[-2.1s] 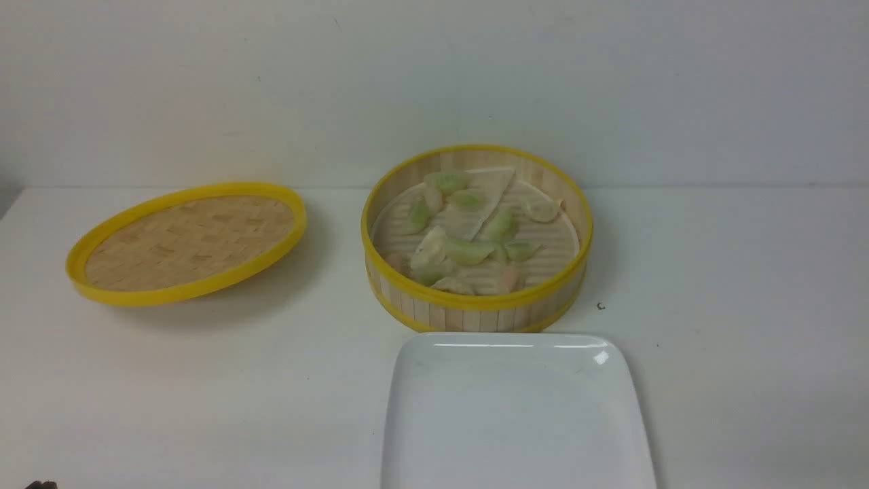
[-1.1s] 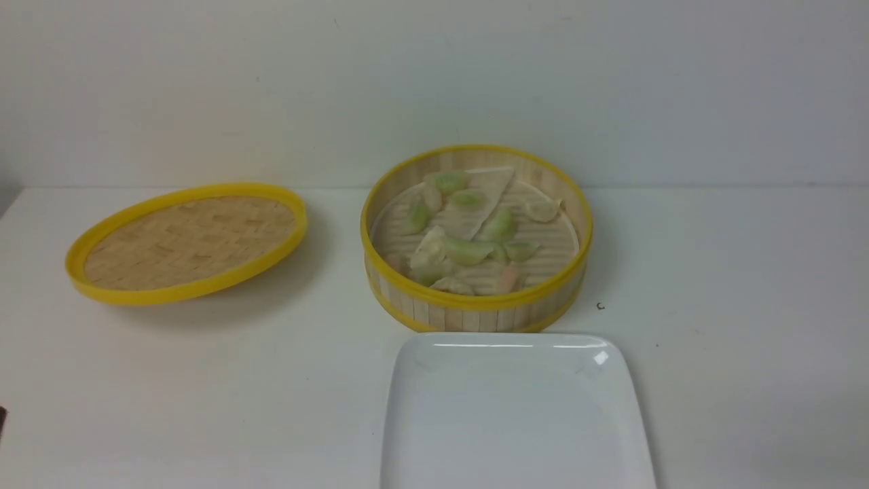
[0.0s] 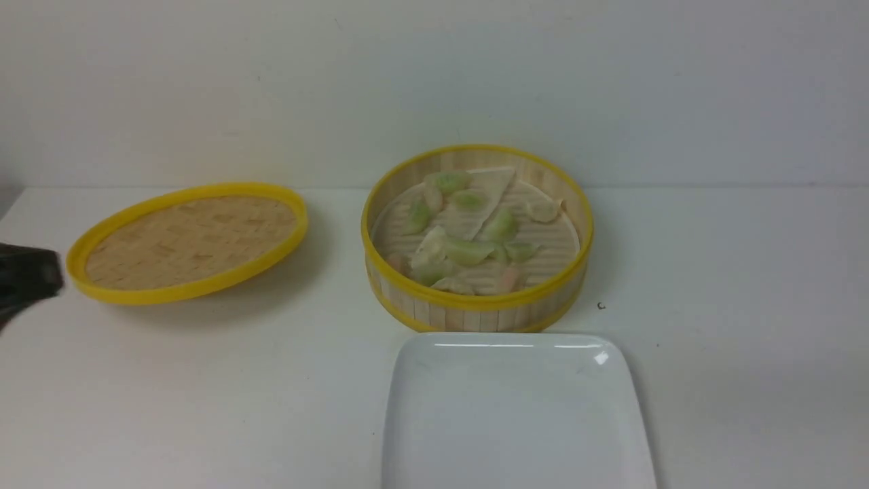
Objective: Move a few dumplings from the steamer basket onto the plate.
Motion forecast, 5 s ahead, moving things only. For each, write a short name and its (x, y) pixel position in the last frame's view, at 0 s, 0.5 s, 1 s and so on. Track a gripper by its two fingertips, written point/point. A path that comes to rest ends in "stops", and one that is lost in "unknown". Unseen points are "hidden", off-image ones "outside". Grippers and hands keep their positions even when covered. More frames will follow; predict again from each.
white dumpling: (429, 249) (429, 249) (429, 249) hidden hidden (481, 378) (498, 458) (515, 484) stops
robot's left gripper: (41, 264)/(41, 264) (314, 265)/(314, 265) (408, 220)/(416, 225) (414, 246)/(437, 257) (417, 191)/(436, 199) (478, 358)/(496, 374) (477, 362)/(508, 392) (267, 244)/(267, 244) (132, 289)/(132, 289) (106, 282)/(106, 282) (106, 282)/(106, 282)
robot's right gripper: outside outside outside outside outside outside (833, 348)/(833, 348) (591, 198)/(596, 196) (500, 258)/(529, 238) (507, 254)/(523, 244) (521, 197)/(532, 191)

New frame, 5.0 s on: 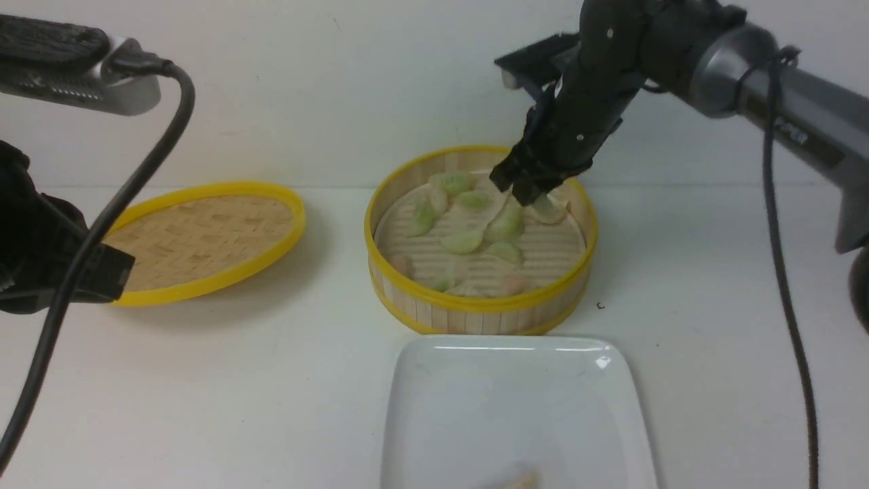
green dumpling: hidden (546, 340) (497, 387) stops
robot's left gripper: (106, 282)/(106, 282) (110, 294)/(110, 294) (129, 312)/(129, 312) (150, 309)/(150, 309) (211, 233)/(211, 233) (112, 272)/(112, 272) (56, 384)/(56, 384) outside outside outside outside
robot's right gripper: (521, 197)/(532, 191) (520, 323)/(533, 318) (490, 354)/(525, 337) (780, 177)/(780, 177) outside outside stops

